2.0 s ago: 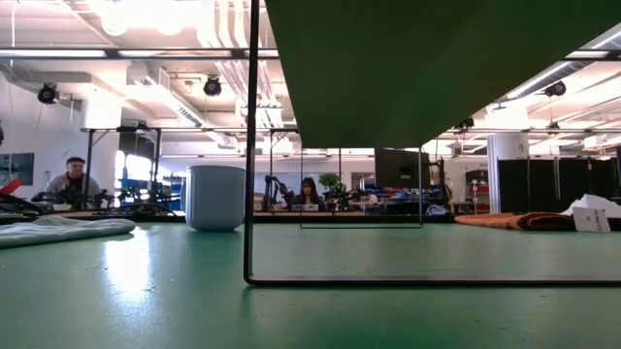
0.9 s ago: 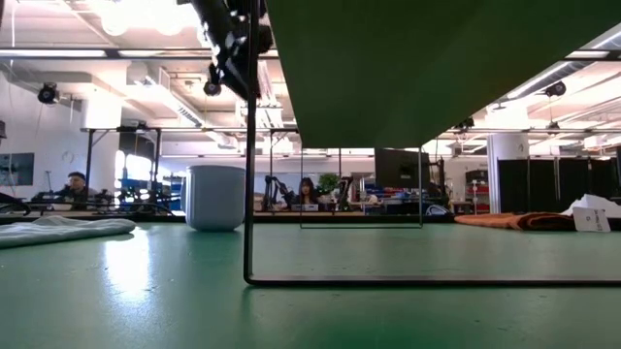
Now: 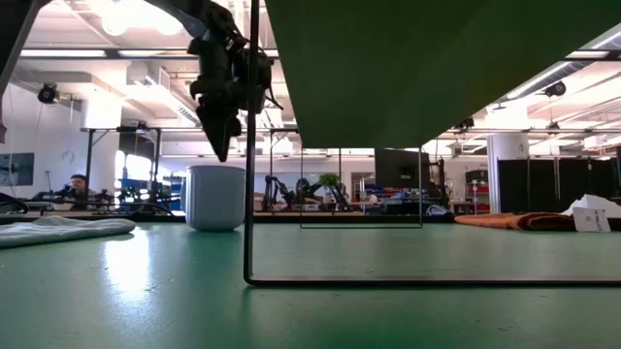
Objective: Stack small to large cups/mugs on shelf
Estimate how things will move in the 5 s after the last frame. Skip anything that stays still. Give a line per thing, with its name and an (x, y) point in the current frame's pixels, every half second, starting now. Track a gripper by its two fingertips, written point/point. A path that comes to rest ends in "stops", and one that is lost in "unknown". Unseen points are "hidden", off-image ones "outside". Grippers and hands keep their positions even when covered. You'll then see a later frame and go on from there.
light blue mug: (214, 198) (214, 198) (214, 198) (214, 198) (214, 198) (212, 198) (211, 198) (211, 198) (212, 198) (207, 197) (195, 197)
robot's left gripper: (222, 156)/(218, 151) (215, 171)/(212, 165) (219, 181)/(218, 178) (219, 180)/(219, 179) (220, 179)/(219, 179) (221, 169)/(221, 169) (219, 167)/(217, 166) (199, 132)/(209, 128) (182, 156)/(196, 153) (183, 177)/(191, 177) (193, 176)/(193, 176)
robot's right gripper: (433, 5)/(439, 14) (437, 7)/(443, 16) (438, 8)/(444, 16) (437, 8)/(444, 16) (437, 8)/(444, 16) (438, 9)/(444, 17) (438, 10)/(444, 17) (438, 10)/(444, 17) (439, 10)/(444, 17) (447, 12)/(453, 19) (447, 12)/(453, 20)

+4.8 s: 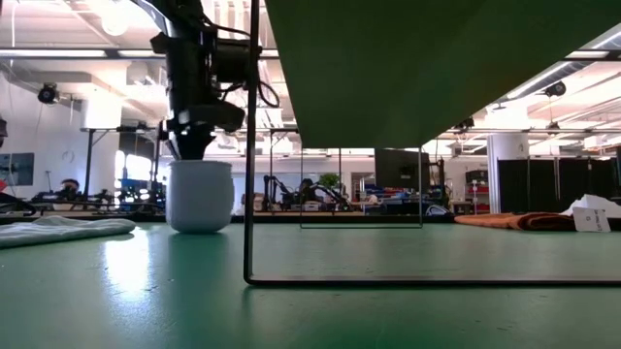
light blue mug: (200, 197) (187, 197) (180, 197) (183, 197) (190, 198) (190, 198) (193, 198) (199, 184) (212, 107) (212, 21) hidden
robot's left gripper: (192, 179)/(192, 179) (194, 175)/(194, 175) (200, 176)/(198, 176) (207, 169)/(197, 171) (187, 141)/(196, 140) (161, 160)/(176, 160) (153, 179)/(162, 179) (176, 183)/(177, 183) (194, 114)/(194, 114) (188, 14)/(188, 14) outside
robot's right gripper: (447, 12)/(453, 19) (447, 13)/(454, 20) (448, 14)/(454, 21) (449, 15)/(455, 22) (449, 15)/(455, 22) (449, 16)/(455, 22) (449, 20)/(455, 26) (448, 22)/(455, 28) (450, 23)/(457, 30) (475, 28)/(482, 33) (500, 21)/(503, 27)

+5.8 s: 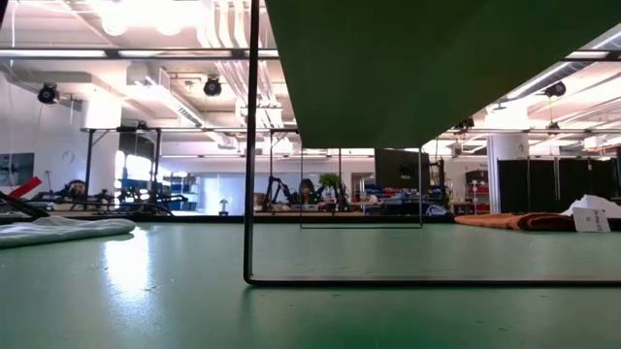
robot's right gripper: (502, 10)/(502, 11) outside outside outside outside outside outside stops

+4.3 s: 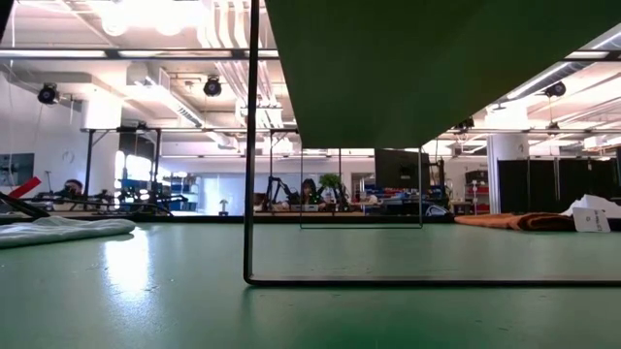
robot's left gripper: outside outside outside outside outside outside (309, 12)/outside (310, 15)/(325, 2) (310, 15)/(325, 1) outside outside

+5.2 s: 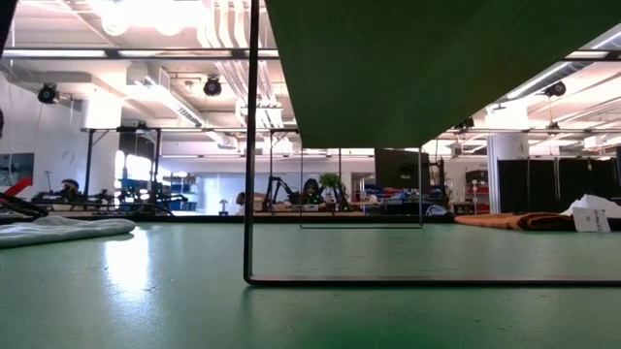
robot's left gripper: outside outside outside outside (156, 14)/outside (150, 31)/(140, 16) (147, 78)/(140, 62) (147, 86)/(140, 70) stops
robot's right gripper: outside outside outside outside outside outside (497, 39)/(497, 39) (512, 26)/(511, 27) (507, 57)/(507, 57) stops

